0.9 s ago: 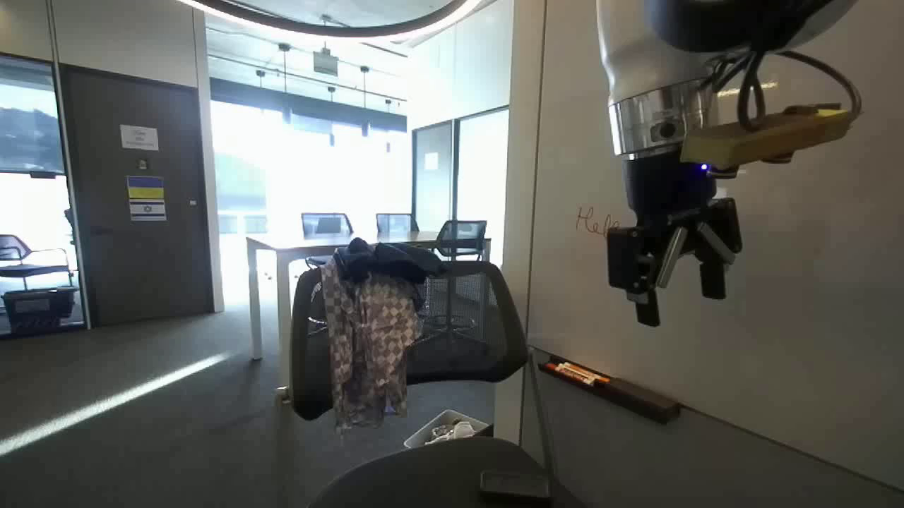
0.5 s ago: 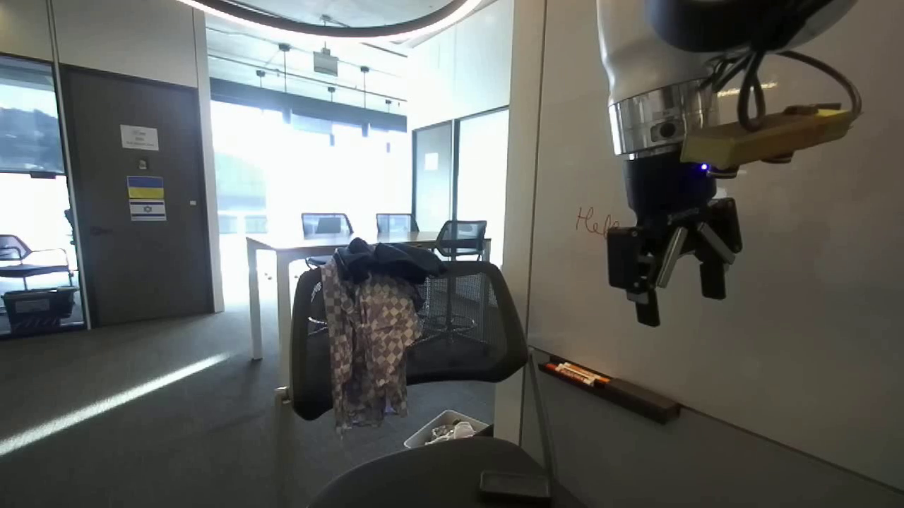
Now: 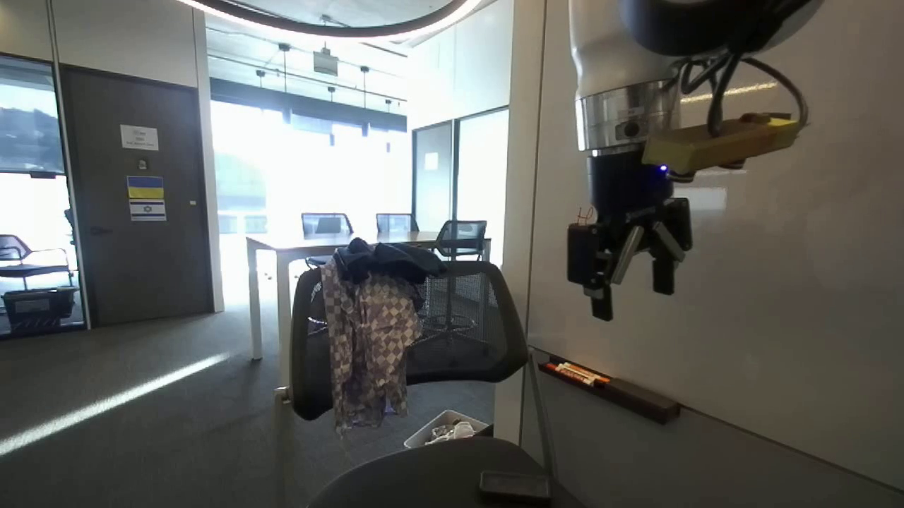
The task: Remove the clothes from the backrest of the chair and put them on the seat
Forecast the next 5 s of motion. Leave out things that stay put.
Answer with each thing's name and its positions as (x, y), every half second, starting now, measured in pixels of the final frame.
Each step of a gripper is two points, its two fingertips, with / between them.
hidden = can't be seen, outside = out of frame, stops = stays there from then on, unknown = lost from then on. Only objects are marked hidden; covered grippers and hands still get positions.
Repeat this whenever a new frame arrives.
dark navy garment: (388, 268) (388, 268) (388, 268) (388, 268) (388, 269) (387, 271) (384, 268) (382, 261) (439, 225) (496, 189) (475, 266)
checkered patterned garment: (369, 340) (369, 340) (369, 340) (369, 340) (369, 341) (370, 341) (367, 343) (364, 347) (371, 373) (378, 399) (374, 445)
gripper: (662, 291)/(607, 316) (529, 252)/(485, 278) (468, 221)/(434, 251) (434, 235)/(403, 265) (422, 258)/(395, 286) (419, 276)/(405, 290) (408, 286)/(406, 288) (417, 246)/(415, 248) (445, 152)/(442, 153) (498, 81)/(495, 83) (500, 149)/(497, 150)

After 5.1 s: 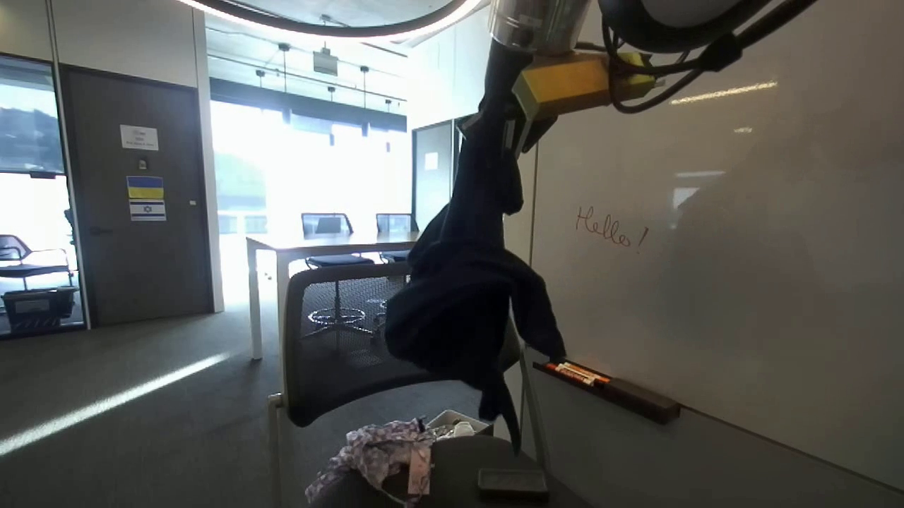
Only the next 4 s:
dark navy garment: (468, 289) (447, 414) (441, 450) (416, 472) (391, 483) (375, 488) (363, 488) stops
gripper: (494, 177)/(491, 178) (480, 287)/(477, 289) (471, 385)/(468, 387) (424, 428)/(421, 430) (404, 486)/(401, 488) (407, 503)/(402, 507) (451, 442)/(420, 459) (508, 334)/(462, 351) (540, 277)/(490, 287)

